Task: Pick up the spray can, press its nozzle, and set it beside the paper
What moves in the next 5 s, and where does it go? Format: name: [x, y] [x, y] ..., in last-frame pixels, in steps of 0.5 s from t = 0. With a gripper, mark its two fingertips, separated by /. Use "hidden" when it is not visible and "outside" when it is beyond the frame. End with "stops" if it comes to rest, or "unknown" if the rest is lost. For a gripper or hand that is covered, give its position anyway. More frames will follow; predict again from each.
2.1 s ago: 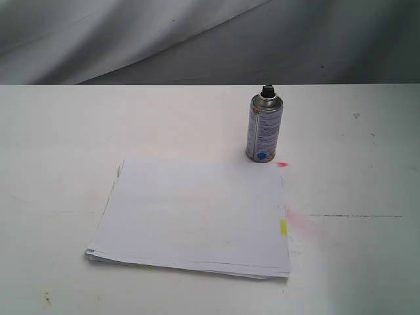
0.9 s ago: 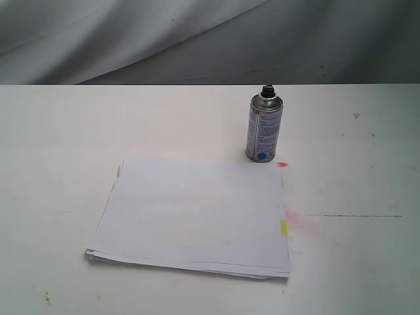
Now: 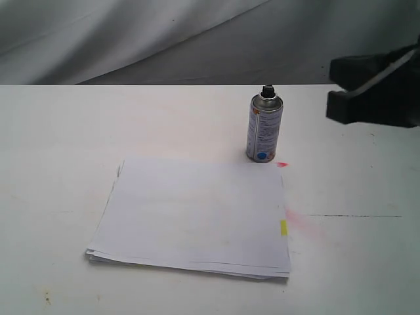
silver spray can with black nozzle: [264, 126] [264, 126] [264, 126] [264, 126] [264, 126] [264, 126] [264, 126] [264, 126] [265, 126] [270, 120] [287, 99]
robot's right gripper: [338, 69]/[338, 69] [312, 126]/[312, 126] [287, 157]/[287, 157] [275, 150]/[275, 150] [252, 157]/[297, 148] [247, 157]/[291, 147] [247, 139]/[291, 128] [238, 133]/[280, 123] [242, 134]/[275, 126] [246, 131]/[273, 125] [280, 108]/[311, 95]

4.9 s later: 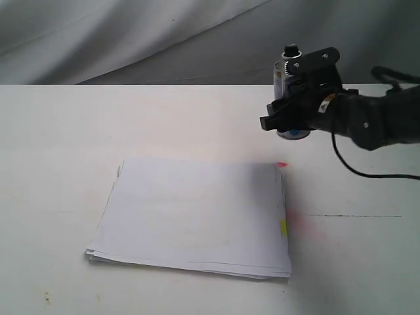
silver spray can with black nozzle: [292, 95] [268, 116] [245, 137] [233, 137] [230, 133] stops
robot's left gripper: outside outside outside outside outside outside outside [27, 8]/[27, 8] [65, 60]/[65, 60] [143, 105]/[143, 105] [153, 113]/[153, 113]
robot's right gripper: [273, 109]/[304, 99] [274, 133]/[301, 107] [246, 162]/[266, 129] [233, 161]/[250, 126] [234, 154]/[245, 117] stops

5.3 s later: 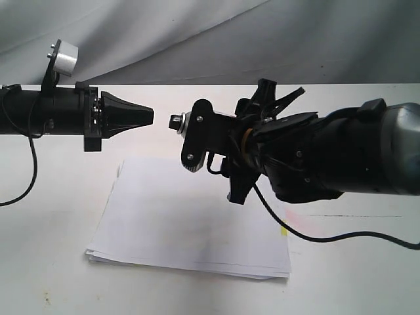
silver spray can with black nozzle: [230, 133] [229, 133] [229, 133] [236, 133] [239, 134] [239, 134] [239, 134] [239, 135] [230, 137] [229, 127] [282, 59]
robot's left gripper: [154, 115]/[154, 115] [157, 116]/[157, 116] [163, 118]/[163, 118] [175, 123]/[175, 123] [188, 122]/[188, 122] [189, 122]/[189, 122] [188, 123]/[188, 123] [188, 123]/[188, 123] [149, 109]/[149, 109] [128, 99]/[128, 99] [128, 106]/[128, 106]
robot's right gripper: [233, 154]/[244, 117] [233, 155]/[243, 117] [232, 155]/[242, 117] [233, 155]/[243, 117] [240, 155]/[250, 118] [240, 156]/[250, 119] [240, 156]/[250, 119] [240, 157]/[250, 119] [228, 160]/[236, 122] [227, 158]/[236, 120] [260, 80]/[300, 56]

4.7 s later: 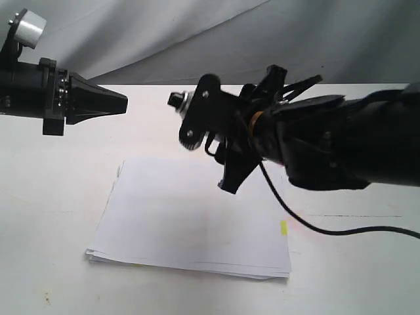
silver spray can with black nozzle: [232, 120] [313, 46] [342, 42] [309, 75] [291, 100] [282, 111] [275, 118] [270, 124] [274, 126] stops
robot's left gripper: [128, 105]/[128, 105] [128, 106]/[128, 106] [128, 107]/[128, 107] [128, 107]/[128, 107] [128, 107]/[128, 107] [128, 108]/[128, 108] [127, 111]/[127, 111] [127, 111]/[127, 111] [127, 111]/[127, 111] [125, 94]/[125, 94] outside
robot's right gripper: [227, 141]/[244, 104] [303, 28]/[351, 15] [311, 44]/[349, 40] [285, 89]/[315, 81] [268, 114]/[293, 106] [256, 115]/[279, 102] [252, 128]/[274, 115] [251, 132]/[273, 118] [250, 133]/[276, 117] [255, 75]/[288, 56] outside

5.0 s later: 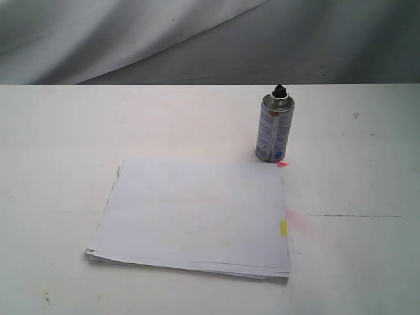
robot's left gripper: outside outside [28, 63]/[28, 63] [49, 85]/[49, 85] [19, 78]/[19, 78] outside outside outside stops
robot's right gripper: outside outside outside [394, 124]/[394, 124] [394, 123]/[394, 123] [394, 123]/[394, 123] [394, 123]/[394, 123] [394, 123]/[394, 123] outside outside outside

